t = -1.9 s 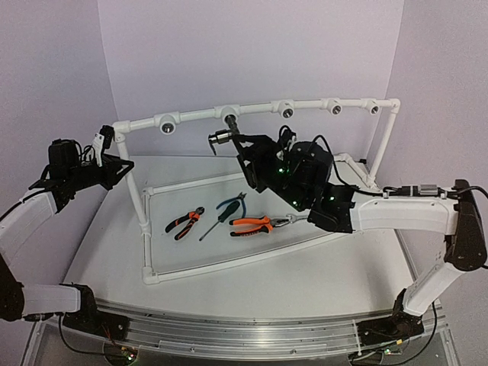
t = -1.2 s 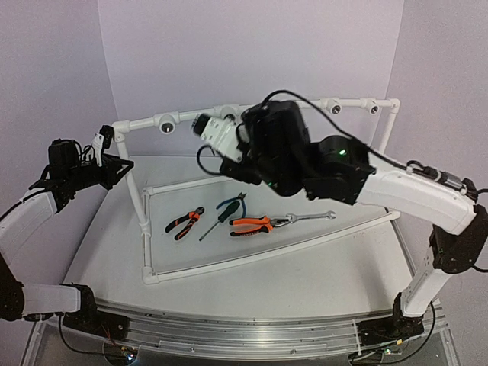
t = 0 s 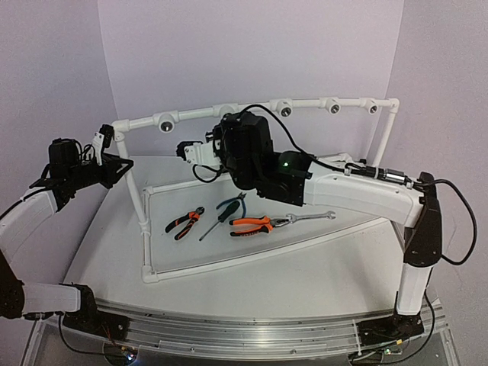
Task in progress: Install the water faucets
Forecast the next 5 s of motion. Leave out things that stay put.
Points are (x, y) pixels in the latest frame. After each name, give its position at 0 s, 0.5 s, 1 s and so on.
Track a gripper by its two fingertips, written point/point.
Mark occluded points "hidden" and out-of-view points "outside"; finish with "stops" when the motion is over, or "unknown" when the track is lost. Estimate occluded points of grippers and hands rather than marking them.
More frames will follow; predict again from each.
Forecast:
dark metal faucet: (225, 132) hidden hidden hidden hidden (232, 124) (232, 124) hidden hidden hidden hidden
robot's right gripper: (224, 134)/(223, 125) (227, 128)/(237, 123) (229, 126)/(239, 123) (228, 126)/(238, 122) (227, 132)/(249, 125) (224, 158)/(255, 145) (234, 155)/(263, 142) (215, 135)/(239, 127) (227, 121)/(238, 119) (228, 120)/(240, 120) (225, 121)/(242, 118)

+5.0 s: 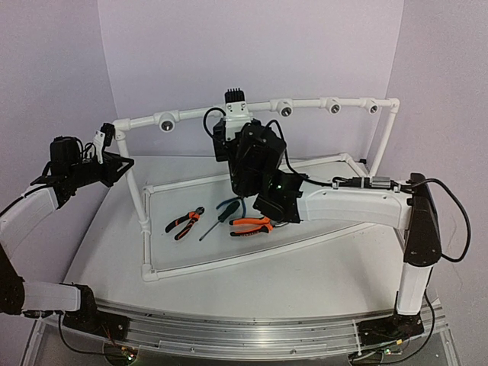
white pipe frame: (248, 175) (248, 175) (249, 171) (250, 166) (252, 163) stops
dark metal faucet: hidden hidden (231, 118) (230, 114) (229, 111) stops
robot's left gripper: (128, 160)/(132, 162) (128, 159)/(133, 161) (130, 154)/(134, 156) (134, 147)/(138, 148) (136, 143)/(140, 145) stops
robot's right gripper: (224, 121)/(245, 118) (211, 134)/(252, 125) (246, 166)/(286, 154) (307, 187)/(339, 182) (273, 178)/(299, 168) (235, 136)/(247, 131) (228, 126)/(236, 123) (228, 127)/(232, 126) (226, 124)/(229, 124) stops

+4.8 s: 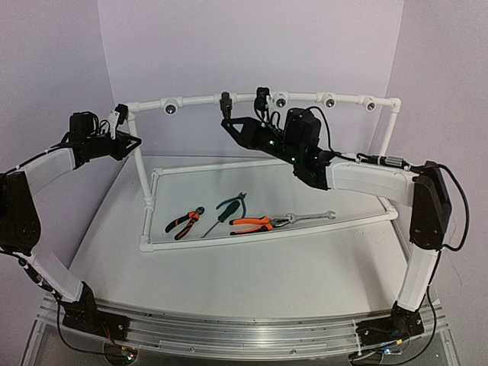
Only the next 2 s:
robot's left gripper: (136, 141)/(140, 143) (136, 141)/(140, 143) (137, 140)/(141, 142) (133, 149)/(147, 159) (107, 161)/(130, 167)
robot's right gripper: (225, 123)/(229, 123) (225, 124)/(230, 125) (242, 129)/(254, 130) (274, 149)/(292, 148) (344, 186)/(366, 189)

